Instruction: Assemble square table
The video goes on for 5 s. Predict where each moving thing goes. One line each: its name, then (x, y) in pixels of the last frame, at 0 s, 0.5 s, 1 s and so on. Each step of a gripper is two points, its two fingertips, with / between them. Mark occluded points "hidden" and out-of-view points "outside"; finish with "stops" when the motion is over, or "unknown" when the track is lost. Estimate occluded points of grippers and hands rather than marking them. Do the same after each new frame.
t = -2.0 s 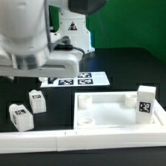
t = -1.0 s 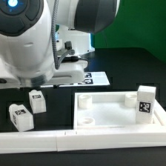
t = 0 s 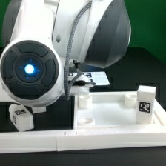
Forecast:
white table leg with tags: (38, 102) (38, 102) (38, 102) (37, 102) (36, 95) (36, 83) (59, 72) (74, 73) (79, 73) (82, 81) (89, 82)
gripper: (30, 91)/(58, 90) (24, 95)/(52, 93) (23, 99)/(51, 98) (29, 98)/(46, 98) (33, 84)/(45, 84) (30, 80)/(43, 79) (60, 64)/(74, 64) (69, 69)/(83, 69) (71, 69)/(86, 70) (74, 77)/(89, 77) (81, 79)/(96, 78)

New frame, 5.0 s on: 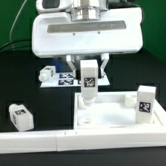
white table leg with tags: (89, 82) (88, 93) (87, 101) (86, 103) (87, 104) (88, 105) (87, 105) (84, 104) (85, 104) (87, 104) (90, 105)
gripper: (81, 79)/(96, 78) (80, 90)/(95, 90) (78, 97)/(93, 97) (77, 101)/(92, 101) (71, 100)/(103, 99) (75, 99)/(111, 97) (71, 100)/(98, 99) (77, 99)/(92, 100) (82, 97)/(90, 101) (83, 96)/(91, 102) (71, 95)/(100, 98)

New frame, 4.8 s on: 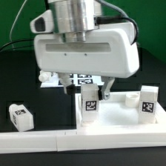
gripper: (77, 94)/(102, 99) (71, 97)/(104, 97) (80, 97)/(100, 97) (85, 95)/(96, 98) (93, 95)/(95, 100) (84, 93)/(101, 99) (73, 95)/(104, 96) (74, 98)/(102, 98) (82, 97)/(93, 99) (90, 97)/(90, 102) (85, 96)/(96, 104)

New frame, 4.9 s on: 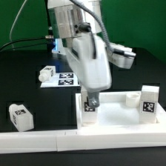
gripper: (87, 95)/(93, 104) (77, 97)/(104, 102) (74, 99)/(105, 101) (83, 99)/(95, 102) (92, 99)/(92, 104) (86, 98)/(90, 104) (78, 98)/(102, 103) (72, 102)/(106, 101) (82, 101)/(96, 102) (86, 99)/(91, 103) (91, 99)/(91, 105)

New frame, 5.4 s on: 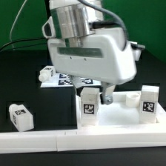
gripper: (83, 96)/(106, 101) (73, 100)/(105, 102) (77, 102)/(98, 104) (81, 99)/(91, 103) (90, 100)/(89, 106) (92, 98)/(87, 110) (87, 99)/(103, 108) (77, 101)/(105, 106) (84, 102)/(95, 105) (89, 101)/(89, 107) (90, 100)/(85, 106)

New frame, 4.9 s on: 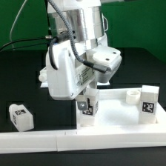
white table leg with tags: (89, 108) (88, 107) (88, 107) (88, 107) (88, 107) (88, 107) (88, 107) (84, 105) (79, 102) (86, 103) (91, 104)
white square tabletop: (116, 111) (115, 113) (115, 113) (115, 113) (115, 113) (115, 113) (115, 113) (112, 112) (108, 110) (107, 109) (103, 108)
white table leg with tags: (149, 105) (148, 105) (148, 105) (148, 105) (148, 105) (148, 105) (148, 105) (142, 104) (136, 103) (138, 98) (137, 92)
gripper: (91, 101)/(86, 107) (101, 83)/(93, 95) (103, 80)/(96, 92) (118, 66)/(117, 76) (113, 71)/(113, 80) (112, 85)/(113, 95) (110, 88)/(110, 97) (111, 94)/(113, 103) (112, 97)/(112, 99) (99, 95)/(99, 95) (83, 95)/(84, 96)

